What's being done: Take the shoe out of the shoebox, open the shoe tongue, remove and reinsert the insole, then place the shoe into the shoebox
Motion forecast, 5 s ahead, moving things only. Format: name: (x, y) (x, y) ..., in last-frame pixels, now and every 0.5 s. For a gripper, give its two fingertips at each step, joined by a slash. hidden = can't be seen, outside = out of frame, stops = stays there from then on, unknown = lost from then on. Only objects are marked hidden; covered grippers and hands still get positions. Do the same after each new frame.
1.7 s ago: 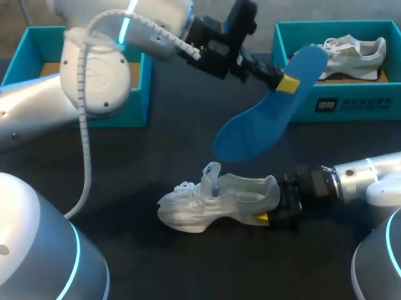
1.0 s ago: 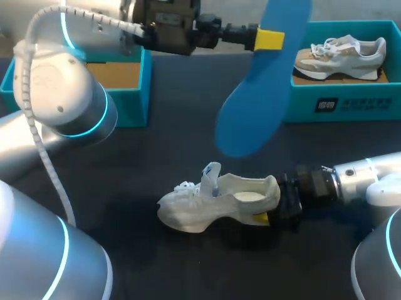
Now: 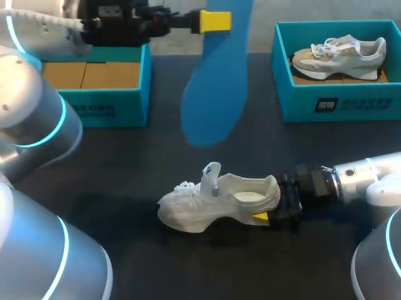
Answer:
blue and black insole: (219, 67) (194, 70) (188, 81) stops
robot's left gripper: (227, 20)/(227, 20) (200, 15)/(199, 15) (196, 29)/(195, 29) stops
robot's right gripper: (253, 216)/(250, 192) (253, 216)/(250, 192) (253, 216)/(250, 192) (253, 217)/(250, 192) (258, 218)/(254, 190) (265, 214)/(261, 185) (264, 204)/(262, 177) (264, 209)/(260, 182) (264, 217)/(260, 188) (262, 210)/(259, 181) (261, 196)/(257, 166)

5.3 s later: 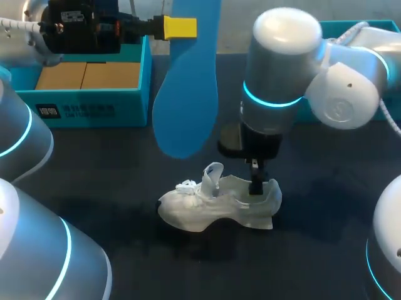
white sneaker: (219, 204) (219, 204) (219, 204) (219, 204) (219, 204) (219, 204) (218, 201) (218, 199) (216, 197) (219, 194) (220, 192)
robot's right gripper: (253, 195)/(250, 165) (242, 198)/(242, 169) (242, 200)/(241, 171) (240, 200)/(240, 173) (240, 195)/(241, 179) (241, 189)/(241, 188) (239, 189)/(239, 187) (241, 185)/(241, 184) (238, 185)/(238, 184) (240, 189)/(241, 189) (243, 190)/(244, 190)

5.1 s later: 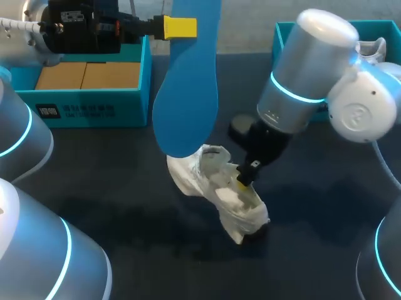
white sneaker: (220, 192) (223, 188) (223, 188) (219, 192) (219, 196) (219, 199) stops
robot's right gripper: (241, 190)/(242, 189) (238, 191)/(239, 191) (240, 196)/(241, 196) (234, 200)/(235, 200) (233, 203)/(234, 203) (232, 207)/(233, 207) (223, 207)/(236, 209) (224, 192)/(249, 199) (231, 179)/(253, 191) (246, 155)/(258, 174) (249, 132)/(259, 154)

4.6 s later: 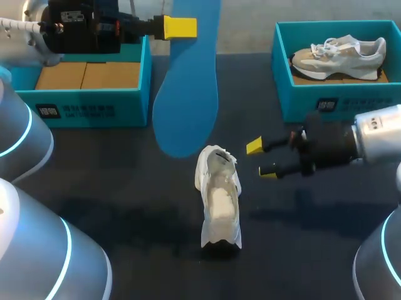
blue and black insole: (189, 79) (188, 76) (188, 74) (185, 45) (184, 41) (178, 49) (180, 69) (180, 82) (181, 97) (183, 108) (184, 113)
robot's left gripper: (197, 27)/(196, 27) (197, 27)/(196, 27) (194, 23)/(193, 23) (185, 5)/(184, 5) (180, 29)/(180, 31) (176, 33)/(176, 36) (175, 65)/(175, 68) (178, 84)/(178, 87) (180, 113)/(180, 114) (181, 124)/(181, 125) (181, 132)/(181, 132)
robot's right gripper: (247, 151)/(259, 171) (250, 131)/(259, 154) (250, 125)/(258, 148) (245, 106)/(252, 132) (242, 102)/(249, 128) stops

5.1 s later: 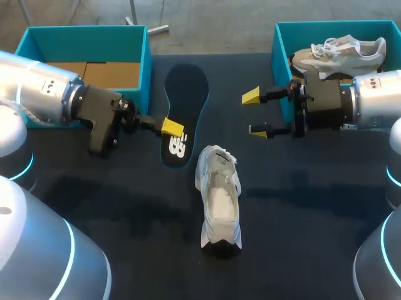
blue and black insole: (184, 113) (184, 113) (193, 116) (200, 118) (202, 118) (202, 119) (202, 119) (202, 118) (202, 118) (202, 117) (205, 124)
robot's left gripper: (182, 132)/(182, 133) (182, 132)/(182, 132) (194, 135)/(194, 136) (204, 137)/(203, 137) (204, 135)/(204, 136) (204, 136)/(204, 136) (205, 135)/(204, 136) (204, 135)/(204, 136) (204, 135)/(204, 136) (204, 134)/(203, 138) (180, 124)/(176, 140)
robot's right gripper: (242, 102)/(249, 128) (241, 101)/(248, 127) (229, 97)/(237, 123) (216, 93)/(225, 117) (213, 99)/(220, 115) (209, 103)/(214, 114) (204, 107)/(207, 113) (204, 109)/(205, 112) (204, 110)/(204, 111) (204, 111)/(205, 112) (208, 120)/(208, 121)

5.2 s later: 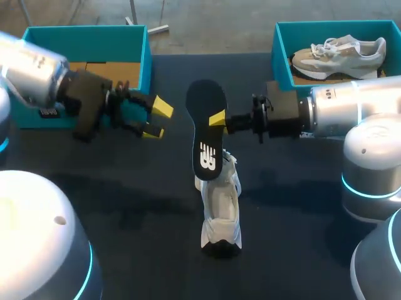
robot's left gripper: (170, 113)/(162, 133) (166, 99)/(149, 116) (174, 71)/(148, 92) (190, 60)/(153, 76) (202, 58)/(161, 67) (219, 59)/(177, 61) (228, 53)/(186, 57) (199, 57)/(161, 70) (179, 57)/(150, 83) (171, 58)/(152, 90) (156, 83)/(148, 116)

